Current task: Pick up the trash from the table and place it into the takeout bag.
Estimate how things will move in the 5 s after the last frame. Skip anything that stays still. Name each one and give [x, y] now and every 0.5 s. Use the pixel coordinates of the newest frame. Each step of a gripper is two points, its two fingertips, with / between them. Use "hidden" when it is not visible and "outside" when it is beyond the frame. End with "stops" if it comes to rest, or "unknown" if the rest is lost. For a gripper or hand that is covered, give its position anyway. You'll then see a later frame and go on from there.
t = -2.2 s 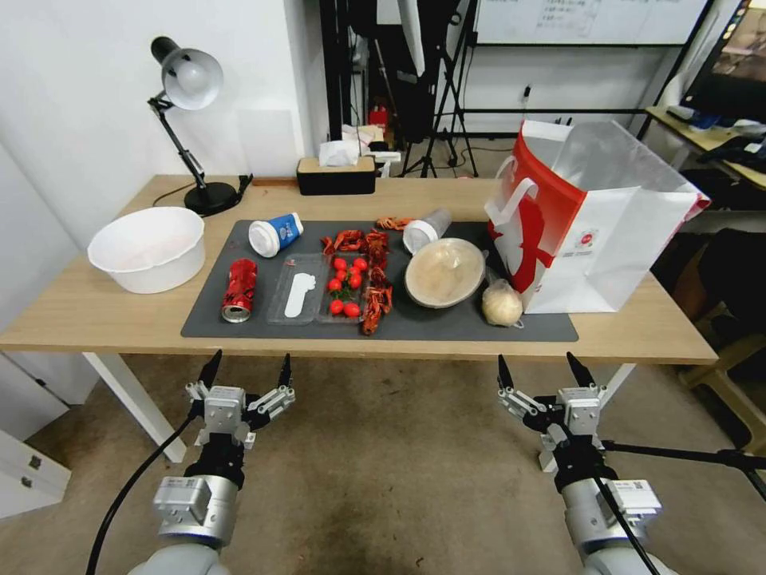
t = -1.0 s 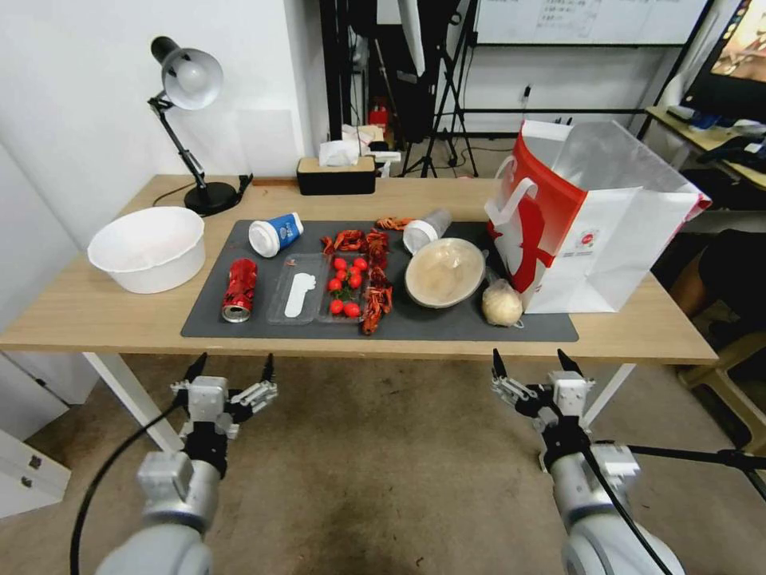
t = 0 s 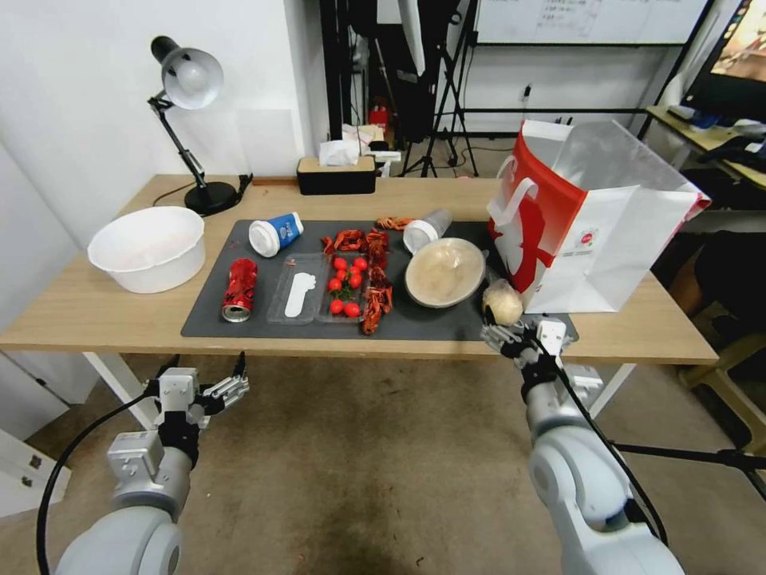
bun in clear plastic bag: [502, 303] [500, 302] [497, 299] [497, 296] [497, 291] [528, 222] [591, 145] [619, 132] [620, 143] hidden hidden
robot's right gripper: [550, 320]/[493, 313] [528, 309]/[478, 301] [515, 304]/[484, 299] [503, 301]/[497, 300] [501, 297]/[498, 297] [525, 224]/[521, 224] [611, 124]/[608, 123] [629, 148]/[626, 147] [648, 153]/[615, 141] [660, 138]/[603, 113] [567, 150]/[505, 156]

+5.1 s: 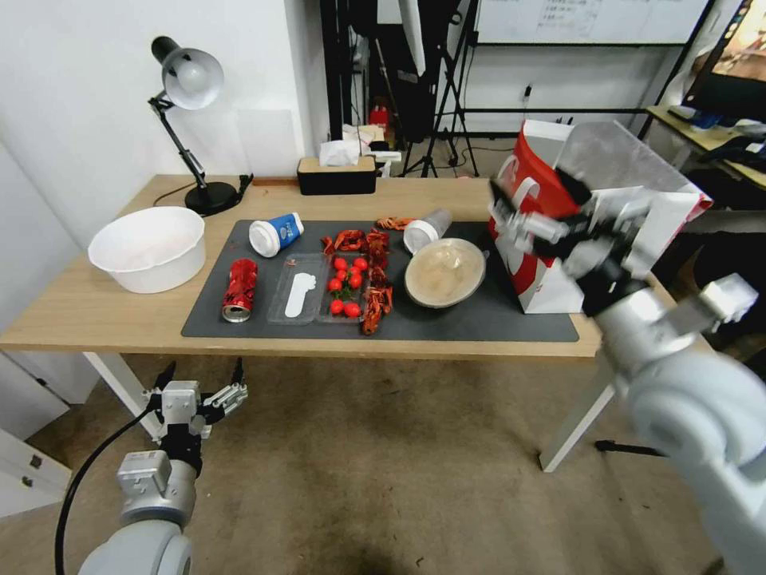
beige paper bowl: [445, 273] [445, 273] [445, 273] [445, 273] [445, 273] [445, 273] [444, 274] [443, 272] [463, 232] [564, 100] [670, 68]
robot's left gripper: [176, 363]/[240, 359] [178, 356]/[241, 353] [191, 346]/[252, 348] [191, 346]/[251, 347] [190, 347]/[251, 348] [192, 347]/[252, 349] [192, 352]/[252, 353] [193, 353]/[253, 354] [195, 351]/[255, 353] stops
robot's right gripper: [557, 171]/[492, 185] [553, 289]/[485, 303] [549, 349]/[484, 354] [545, 362]/[483, 362] [516, 323]/[467, 313] [491, 309]/[454, 291] [466, 297]/[441, 281] [460, 295]/[455, 292] [481, 248]/[481, 248] [614, 110]/[613, 110] [710, 97]/[709, 97]

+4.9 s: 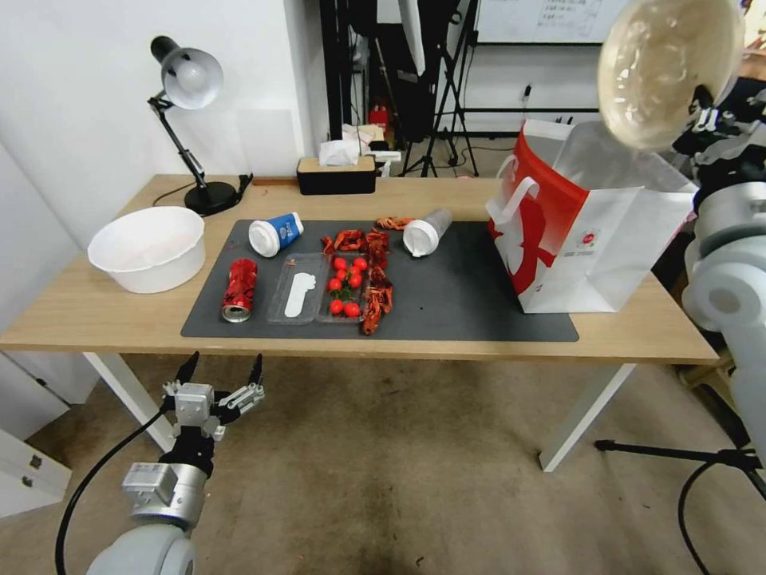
robot's right gripper: [714, 83]/[714, 83] [690, 127]/[689, 127] [708, 121]/[665, 114] [657, 97]/[591, 90] [579, 202]/[508, 221] [578, 336]/[507, 341] [562, 381]/[499, 378] [556, 351]/[495, 346] [545, 312]/[485, 307] [485, 256]/[435, 254] [465, 228]/[418, 229]

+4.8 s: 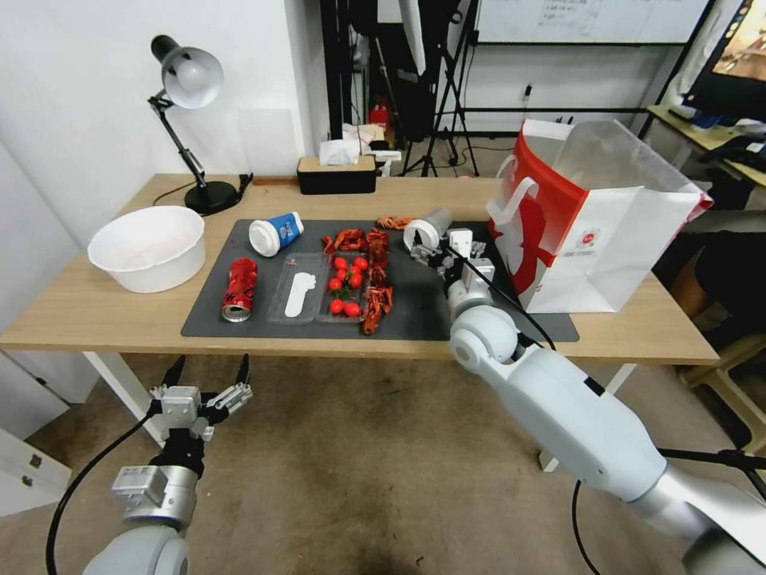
clear plastic cup with white lid: [427, 231] [427, 231] [427, 230] [425, 228] [423, 226] [421, 225] [419, 224] [418, 222] [414, 220] [419, 168] [533, 67]
robot's right gripper: [471, 238]/[422, 238] [454, 233]/[411, 235] [441, 235]/[404, 238] [437, 235]/[404, 238] [434, 235]/[405, 238] [427, 236]/[410, 238] [429, 233]/[411, 236] [420, 232]/[412, 233] [416, 234]/[410, 235] [416, 215]/[410, 216] [520, 86]/[512, 85]

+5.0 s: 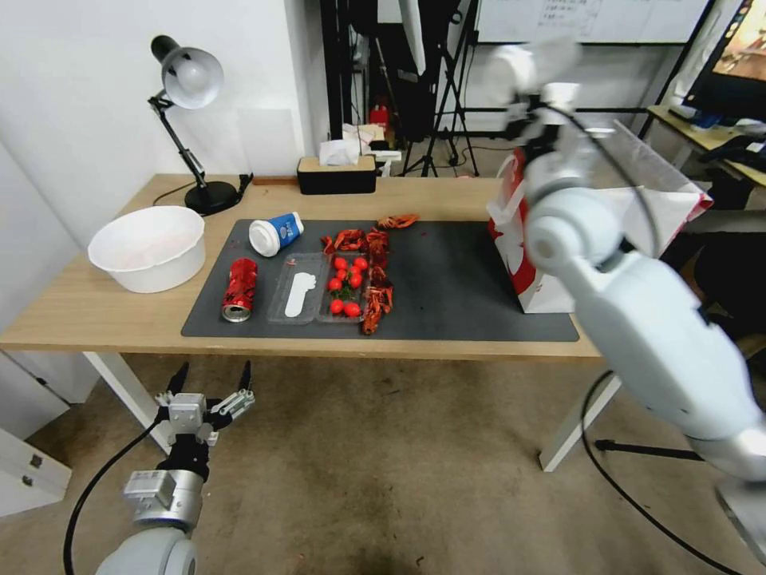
clear plastic cup with white lid: [533, 67] [615, 113] hidden hidden hidden hidden hidden hidden hidden hidden hidden
robot's left gripper: [189, 364]/[248, 362] [195, 363]/[254, 362] [195, 363]/[254, 362] [194, 361]/[253, 361] [192, 362]/[252, 361] [192, 362]/[251, 362] [192, 363]/[252, 363] [196, 351]/[255, 352] [205, 311]/[260, 313] [212, 294]/[264, 297] [215, 297]/[258, 301]
robot's right gripper: [520, 86]/[512, 85] [612, 128]/[602, 127] [636, 112]/[587, 103] [584, 89]/[525, 88] [554, 201]/[490, 218] [546, 312]/[483, 323] [551, 349]/[489, 355] [550, 351]/[489, 355] [548, 344]/[486, 349] stops

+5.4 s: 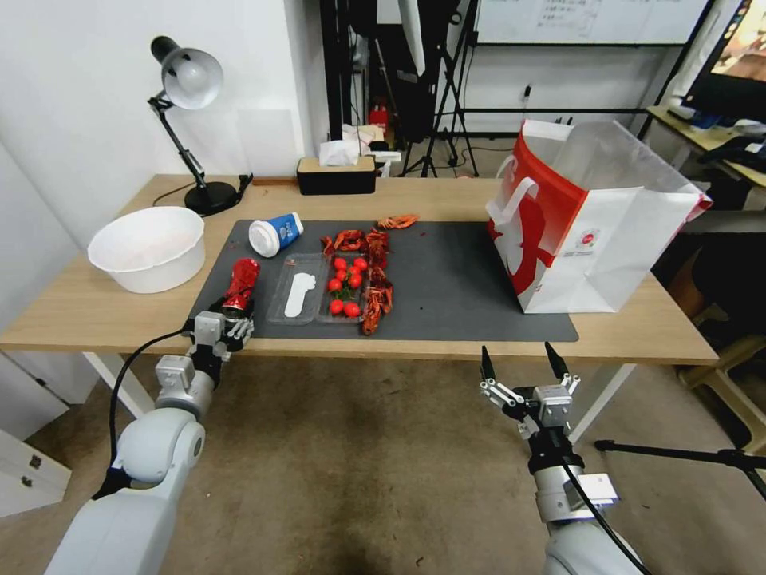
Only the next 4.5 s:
crushed red soda can: [241, 289] [292, 247] [344, 205] [415, 163] [515, 122] [574, 119] [622, 131] [622, 171] hidden hidden
robot's left gripper: [225, 300]/[252, 302] [229, 270]/[256, 274] [290, 222]/[313, 235] [374, 170]/[394, 186] [493, 127]/[514, 146] [548, 124]/[571, 141] [592, 133]/[615, 152] [594, 128]/[625, 154] [533, 91]/[581, 117] [414, 109]/[458, 128]
robot's right gripper: [547, 342]/[486, 346] [543, 341]/[483, 344] [547, 341]/[486, 345] [550, 333]/[488, 337] [552, 327]/[490, 331] stops

